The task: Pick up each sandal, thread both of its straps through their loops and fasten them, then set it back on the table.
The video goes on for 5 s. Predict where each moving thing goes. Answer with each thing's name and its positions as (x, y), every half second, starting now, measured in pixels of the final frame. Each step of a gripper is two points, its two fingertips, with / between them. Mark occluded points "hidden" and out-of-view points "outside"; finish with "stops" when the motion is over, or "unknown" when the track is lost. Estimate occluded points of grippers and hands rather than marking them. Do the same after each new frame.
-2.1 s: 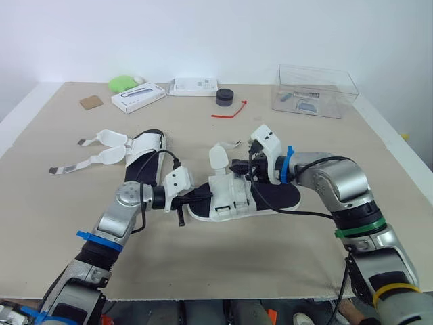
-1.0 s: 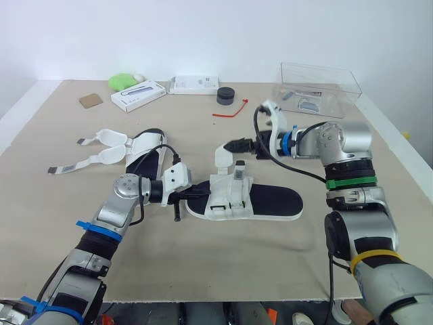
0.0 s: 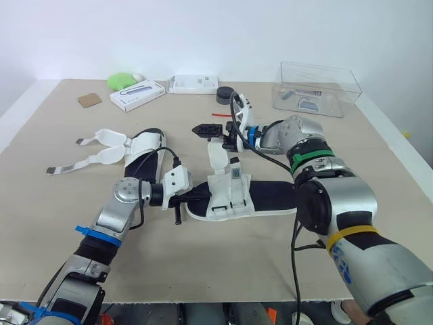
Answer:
right gripper: (191, 130)/(195, 130) (195, 125)/(198, 126) (198, 130)/(201, 130) (197, 137)/(200, 133) (199, 150)/(201, 146) (209, 183)/(207, 164) (220, 224)/(216, 187) (217, 246)/(227, 223) (202, 236)/(213, 223) (207, 220)/(210, 218) (216, 183)/(219, 181)

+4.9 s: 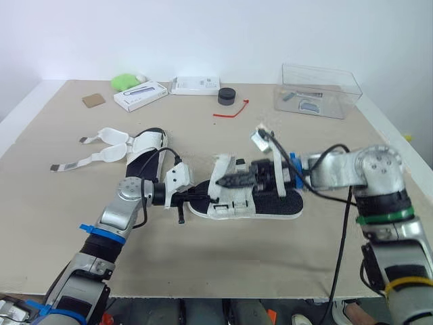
right gripper: (215, 182)/(218, 181) (221, 185)/(223, 184) (224, 187)/(226, 186) (223, 189)/(225, 187) (222, 189)/(225, 187) (218, 193)/(220, 191) (217, 199)/(220, 198) (220, 199)/(223, 197) (222, 200)/(224, 199) (219, 195)/(222, 193) (219, 197)/(221, 196)

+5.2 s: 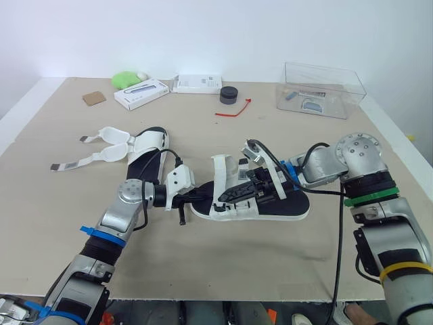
right gripper: (218, 199)/(221, 198) (219, 197)/(221, 196) (219, 196)/(222, 194) (221, 194)/(223, 192) (221, 195)/(223, 194) (220, 198)/(223, 197) (221, 199)/(224, 198) (221, 200)/(224, 199) (221, 204)/(223, 202) (215, 209)/(218, 207) (213, 200)/(216, 197)

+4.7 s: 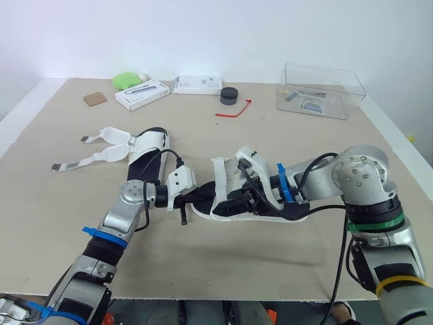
right gripper: (212, 212)/(215, 209) (214, 192)/(217, 189) (222, 200)/(226, 192) (232, 217)/(237, 200) (236, 229)/(243, 208) (221, 226)/(228, 216) (224, 232)/(229, 229) (233, 246)/(238, 237) (233, 244)/(242, 239) (228, 216)/(241, 238) (214, 215)/(223, 229)

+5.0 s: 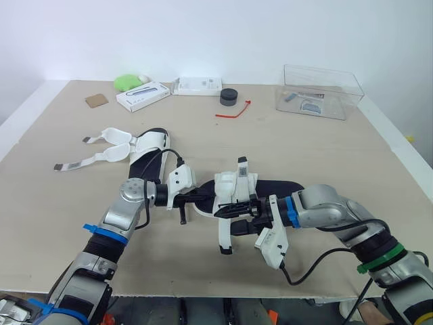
black and white sandal: (250, 196) (248, 196) (249, 192) (249, 189) (248, 188) (249, 188) (251, 189) (243, 189) (235, 190) (238, 189) (268, 163)
left gripper: (216, 195)/(215, 199) (214, 195)/(213, 199) (214, 194)/(213, 198) (214, 193)/(212, 198) (214, 192)/(212, 197) (216, 192)/(214, 197) (218, 192)/(216, 197) (216, 206)/(212, 182) (197, 220)/(193, 188) (198, 219)/(193, 187) (210, 209)/(200, 178)
right gripper: (214, 215)/(223, 229) (214, 194)/(215, 200) (217, 183)/(219, 186) (219, 173)/(222, 171) (218, 151)/(232, 140) (216, 158)/(223, 153) (249, 144)/(261, 129) (257, 190)/(260, 168) (241, 183)/(238, 167) (245, 175)/(245, 170) (282, 158)/(285, 155)

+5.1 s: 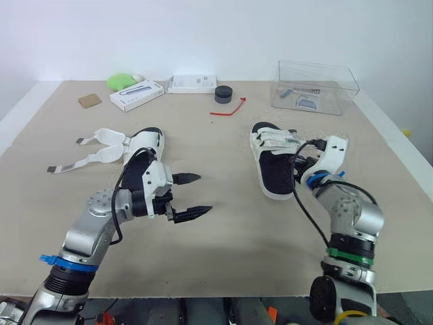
black and white sandal: (137, 161) (137, 161) (137, 161) (139, 162) (139, 162) (139, 160) (158, 177) (176, 193) (186, 207) (185, 213) (185, 213)
left gripper: (212, 207)/(202, 177) (206, 194)/(191, 168) (200, 180)/(181, 158) (164, 162)/(145, 150) (160, 148)/(152, 144) (156, 142)/(152, 141) (172, 172)/(168, 171) (189, 202)/(185, 201) (197, 226)/(193, 224) (194, 235)/(190, 232) (187, 248)/(183, 225)
right gripper: (290, 154)/(293, 152) (265, 169)/(272, 153) (241, 183)/(250, 154) (210, 184)/(216, 153) (207, 179)/(214, 148) (208, 176)/(214, 146) (217, 181)/(224, 151) (225, 185)/(233, 157) (231, 189)/(239, 160) (230, 190)/(238, 160) (231, 192)/(237, 162)

